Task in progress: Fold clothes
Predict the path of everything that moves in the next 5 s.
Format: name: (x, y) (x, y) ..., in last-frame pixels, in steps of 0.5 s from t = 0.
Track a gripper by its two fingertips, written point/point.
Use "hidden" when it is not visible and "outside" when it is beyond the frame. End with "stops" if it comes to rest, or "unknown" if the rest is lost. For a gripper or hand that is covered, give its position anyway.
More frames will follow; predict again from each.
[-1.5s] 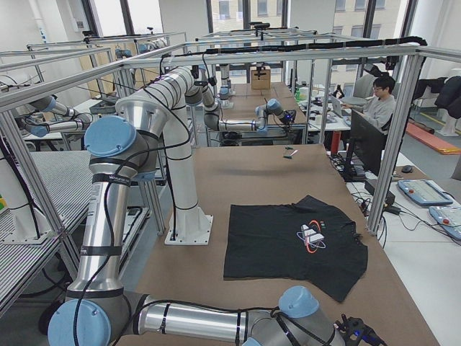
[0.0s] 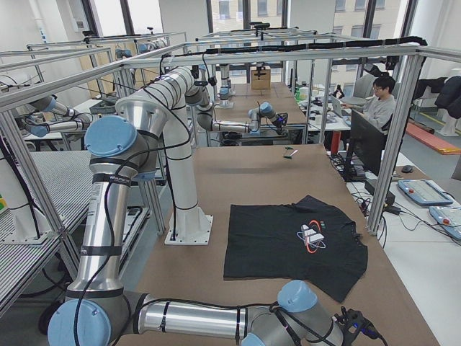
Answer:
left gripper: (280, 135)/(283, 133) (281, 136)/(284, 134) (282, 136)/(285, 135) (282, 137)/(286, 136) (282, 137)/(286, 136) (282, 137)/(286, 136) (282, 137)/(286, 136) (282, 137)/(286, 136) (282, 138)/(286, 136) (283, 140)/(286, 139) (285, 144)/(289, 143)
right gripper: outside outside outside (344, 301)/(348, 298) (342, 304)/(346, 302) (341, 305)/(345, 305) (341, 302)/(344, 300) (337, 286)/(340, 284) (330, 263)/(333, 261) (324, 246)/(327, 245) (325, 247)/(328, 245)

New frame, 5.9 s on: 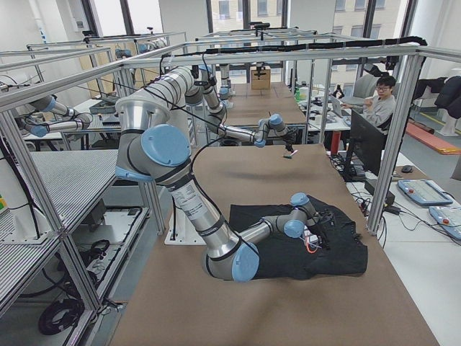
left gripper: (290, 153)/(293, 151) (299, 171)/(301, 169) (308, 189)/(309, 186) (309, 194)/(309, 191) (308, 196)/(309, 193) (309, 197)/(310, 195) (310, 198)/(312, 197) (311, 202)/(313, 201) (312, 206)/(314, 206) stops
right gripper: (326, 249)/(329, 247) (325, 251)/(329, 249) (324, 253)/(328, 250) (323, 254)/(327, 251) (322, 254)/(327, 252) (321, 254)/(326, 252) (319, 254)/(324, 252) (318, 256)/(323, 253) (317, 257)/(322, 255) stops

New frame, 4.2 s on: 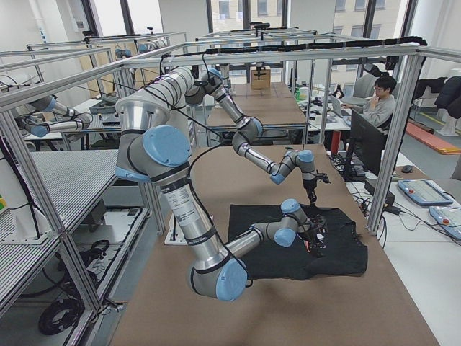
left gripper: (313, 208)/(315, 207) (311, 208)/(313, 206) (305, 206)/(307, 204) (288, 203)/(290, 201) (271, 199)/(273, 197) (258, 196)/(261, 195) (256, 197)/(258, 195) (250, 199)/(252, 197) (244, 201)/(246, 200) (239, 203)/(242, 202) (236, 205)/(238, 204)
right gripper: (316, 257)/(321, 255) (315, 257)/(320, 255) (305, 259)/(310, 257) (274, 266)/(280, 261) (244, 272)/(250, 265) (221, 277)/(228, 269) (223, 277)/(229, 269) (225, 274)/(229, 269) (227, 271)/(230, 268) stops

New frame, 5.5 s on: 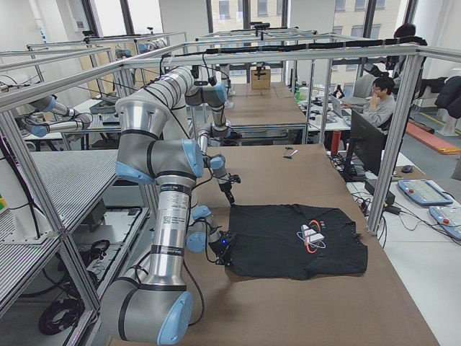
black printed T-shirt: (296, 242) (296, 241) (294, 238) (299, 237) (308, 237) (315, 238) (318, 236) (320, 236) stops
left gripper: (232, 206)/(234, 205) (231, 202)/(233, 201) (232, 190)/(234, 190) (247, 184)/(249, 183) (271, 181)/(273, 180) (293, 179)/(295, 179) (310, 185)/(312, 184) (321, 188)/(324, 187) (323, 189)/(328, 187) (321, 190)/(328, 188) (319, 190)/(326, 191)
right gripper: (228, 267)/(231, 265) (229, 265)/(232, 263) (231, 252)/(234, 250) (250, 246)/(253, 245) (281, 245)/(284, 244) (310, 246)/(313, 245) (331, 253)/(335, 252) (346, 257)/(351, 255) (348, 253)/(354, 252) (344, 252)/(349, 252) (320, 258)/(327, 259)

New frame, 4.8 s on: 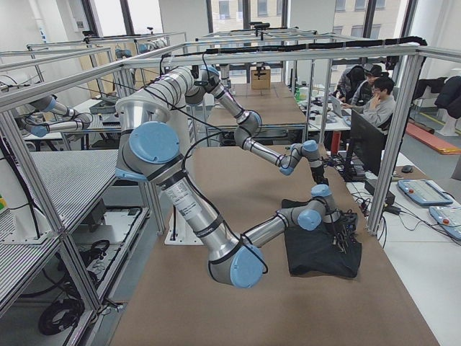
black printed T-shirt: (321, 239) (321, 239) (321, 239) (321, 239) (321, 239) (321, 239) (321, 239) (321, 239) (318, 239) (293, 242) (269, 245)
left gripper: (321, 190)/(327, 189) (318, 190)/(325, 192) (317, 190)/(324, 193) (316, 190)/(323, 193) (316, 190)/(323, 194) (315, 191)/(322, 195) (315, 192)/(322, 195) (315, 193)/(322, 196) (315, 193)/(322, 197) (314, 195)/(321, 199) (313, 197)/(321, 201)
right gripper: (341, 252)/(346, 252) (300, 265)/(307, 267) (283, 273)/(291, 277) (280, 271)/(288, 274) (281, 269)/(288, 272) (282, 268)/(289, 271) (285, 269)/(290, 270) (288, 269)/(292, 269) (287, 267)/(290, 267) (264, 253)/(267, 252) (241, 238)/(244, 237)

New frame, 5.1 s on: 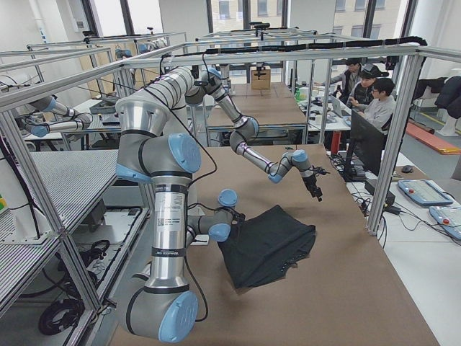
black printed T-shirt: (263, 246) (260, 246) (257, 246) (255, 247) (255, 247) (256, 246) (279, 235) (291, 231) (295, 232) stops
left gripper: (313, 197)/(321, 201) (300, 199)/(307, 202) (286, 200)/(293, 203) (277, 202)/(283, 204) (274, 204)/(278, 205) (271, 206)/(273, 205) (303, 201)/(305, 200) (320, 199)/(324, 200) (328, 198)/(333, 202) stops
right gripper: (236, 235)/(239, 234) (240, 234)/(244, 233) (243, 232)/(249, 232) (246, 233)/(252, 233) (248, 236)/(253, 236) (250, 240)/(253, 239) (253, 239)/(256, 238) (255, 237)/(259, 237) (257, 234)/(263, 235) stops

